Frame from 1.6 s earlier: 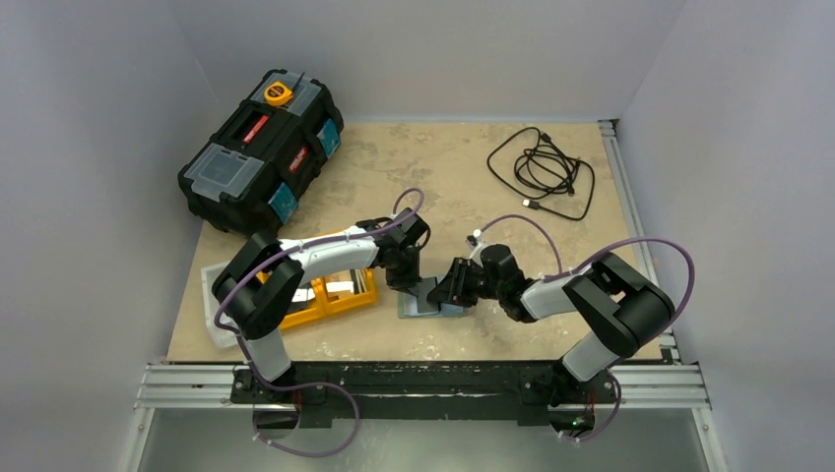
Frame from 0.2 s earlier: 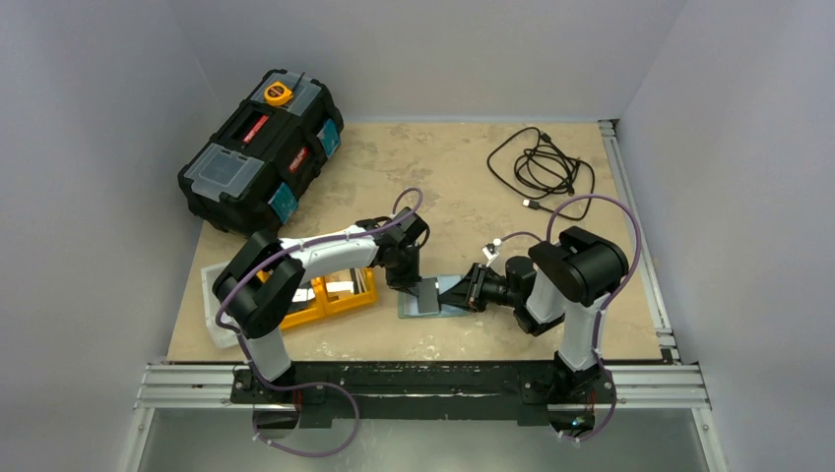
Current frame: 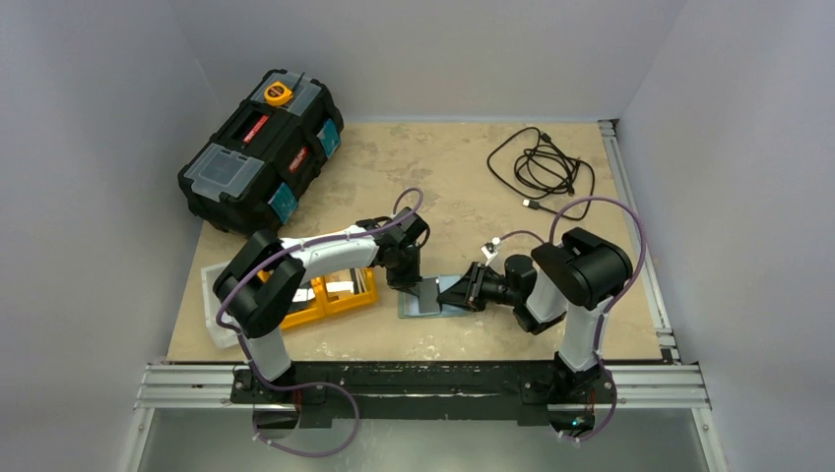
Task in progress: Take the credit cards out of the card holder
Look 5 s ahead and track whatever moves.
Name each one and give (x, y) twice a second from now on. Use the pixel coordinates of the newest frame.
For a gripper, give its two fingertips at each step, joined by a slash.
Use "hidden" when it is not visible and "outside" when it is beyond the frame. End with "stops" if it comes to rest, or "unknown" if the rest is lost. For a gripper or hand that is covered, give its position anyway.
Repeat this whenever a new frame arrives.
black credit card: (429, 296) (437, 294) (445, 292) (449, 282) (442, 268) (430, 255) (422, 251) (374, 262) (295, 277) stops
robot's left gripper: (417, 293)/(418, 293) (417, 292)/(418, 292) (416, 292)/(417, 291) (413, 289)/(415, 289) (399, 265)/(422, 260) (407, 260)/(424, 253) (424, 250)/(427, 248) (374, 260)/(375, 260) (287, 279)/(289, 279) (273, 275)/(293, 271) (313, 266)/(340, 258)
robot's right gripper: (437, 296)/(439, 298) (441, 299)/(442, 299) (453, 296)/(454, 296) (461, 286)/(462, 286) (454, 268)/(455, 269) (441, 255)/(442, 256) (439, 251)/(439, 252) (437, 242)/(454, 251) (446, 253)/(471, 259) (446, 257)/(474, 261) (420, 276)/(446, 273)

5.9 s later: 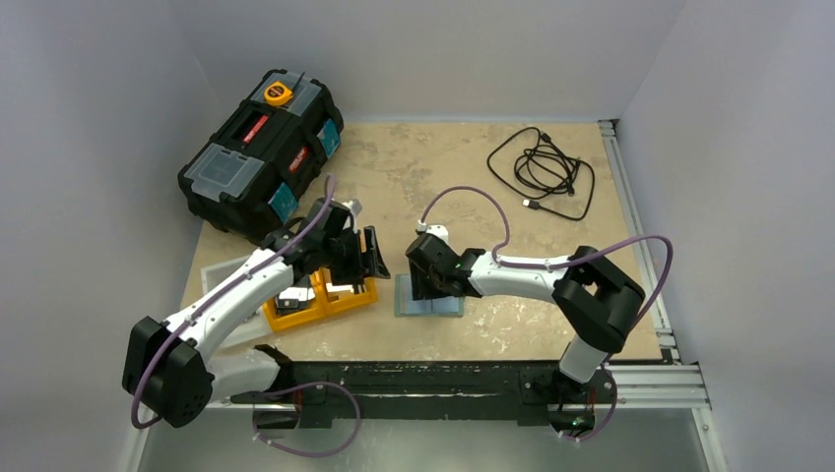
robot's left gripper: (365, 281)/(389, 275) (387, 294)/(405, 290) (402, 294)/(412, 292) (402, 295)/(411, 293) (412, 296)/(416, 295) (412, 297)/(417, 296) (430, 286)/(444, 284) (444, 293)/(460, 290) (412, 269)/(428, 265) (404, 279)/(409, 279) (406, 291)/(409, 290)
robot's right gripper: (416, 293)/(430, 290) (423, 291)/(426, 291) (423, 290)/(424, 290) (422, 290)/(424, 290) (422, 290)/(424, 290) (424, 287)/(442, 286) (446, 268)/(466, 269) (463, 272)/(483, 275) (440, 276)/(456, 277) (423, 288)/(435, 289) (420, 286)/(430, 287)

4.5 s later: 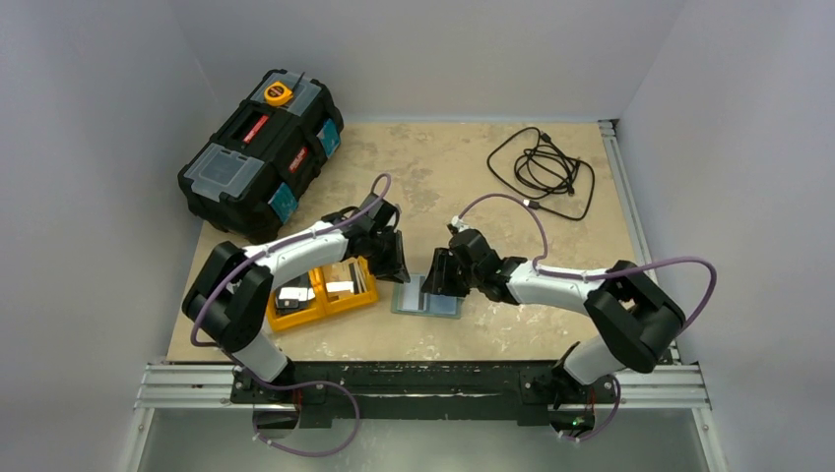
silver card with black stripe: (415, 293) (420, 294) (424, 295) (426, 295) (427, 295) (427, 295) (427, 295) (428, 294) (429, 293) (431, 293) (451, 281)
robot's left gripper: (404, 280)/(409, 279) (407, 291)/(409, 291) stops
robot's right gripper: (423, 288)/(434, 289) (420, 286)/(429, 287) (420, 283)/(430, 285) (430, 286)/(435, 288) (433, 291)/(435, 292) (435, 293)/(437, 294) (435, 295)/(436, 295) (441, 293)/(442, 294) (437, 290)/(441, 293) (442, 291)/(443, 291) (459, 284)/(459, 284)

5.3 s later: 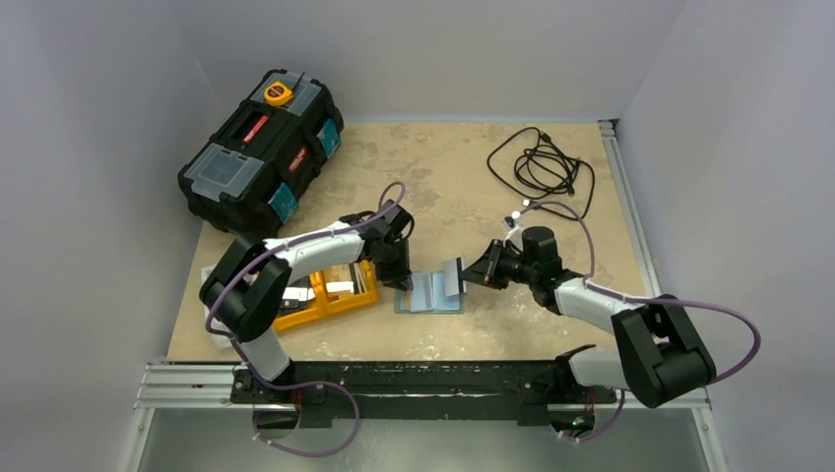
silver card with black stripe: (453, 276) (446, 267) (419, 262) (408, 262) hidden hidden hidden hidden (245, 303) stops
robot's left gripper: (407, 288)/(412, 287) (390, 263)/(417, 258) (402, 267)/(418, 262) (411, 263)/(412, 263) (328, 262)/(329, 262) (238, 278)/(239, 278) (234, 282)/(235, 282) (239, 291)/(240, 291) (230, 299)/(233, 297) (216, 304)/(249, 290) (287, 273)/(326, 263)
robot's right gripper: (460, 275)/(461, 275) (453, 265)/(454, 265) (422, 259)/(422, 259) (417, 259)/(420, 263) (417, 253)/(437, 259) (420, 264)/(443, 267) (420, 269)/(443, 271) stops

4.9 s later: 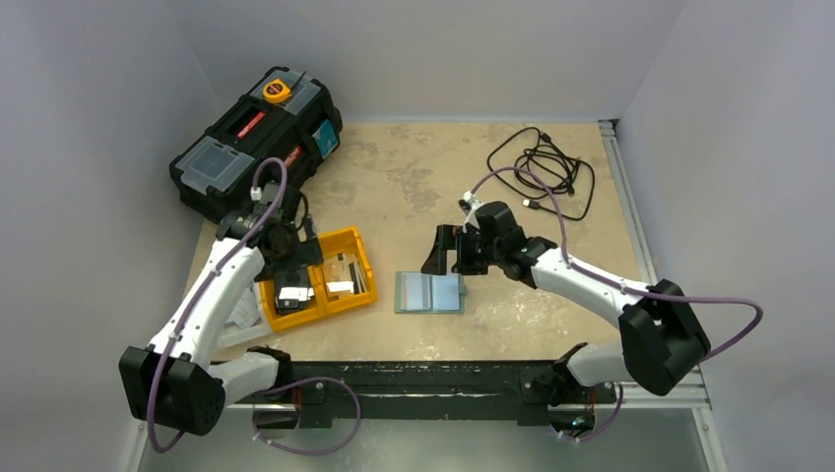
robot's left gripper: (276, 276)/(315, 264) (352, 276)/(387, 272) (364, 276)/(397, 271) (378, 282)/(405, 279) (402, 291)/(411, 290) (407, 292)/(414, 291) (417, 286)/(425, 285) (419, 294)/(423, 294) (424, 295)/(425, 295) (449, 291)/(461, 290) (452, 291)/(467, 290)
robot's right gripper: (422, 270)/(451, 269) (416, 279)/(435, 279) (419, 284)/(433, 283) (426, 286)/(428, 286) (428, 286)/(429, 286) (428, 286)/(429, 286) (428, 286)/(429, 286) (429, 285)/(430, 285) (430, 269)/(448, 272) (460, 260)/(482, 265) (469, 266)/(491, 271)

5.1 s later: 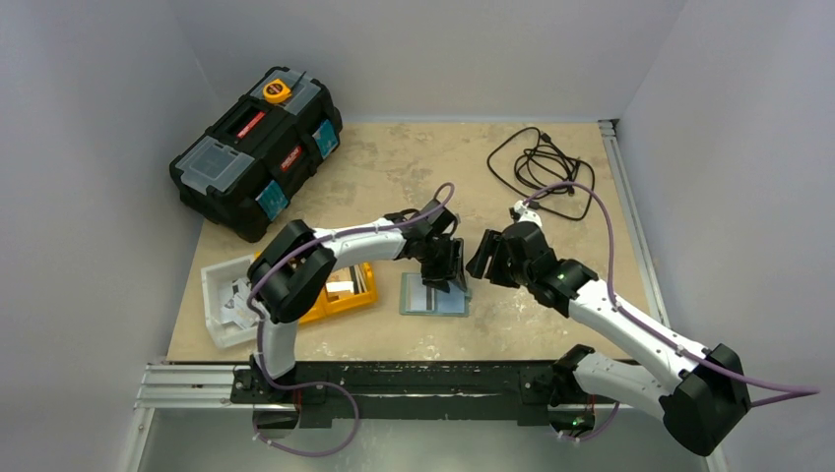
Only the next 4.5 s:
robot's left gripper: (450, 289)/(465, 288) (412, 276)/(422, 274) (411, 286)/(414, 285) (414, 291)/(416, 291) stops
robot's right gripper: (468, 266)/(489, 271) (438, 278)/(454, 281) (426, 287)/(436, 288) (425, 288)/(435, 290) (428, 286)/(437, 289) (438, 289)/(444, 292) stops

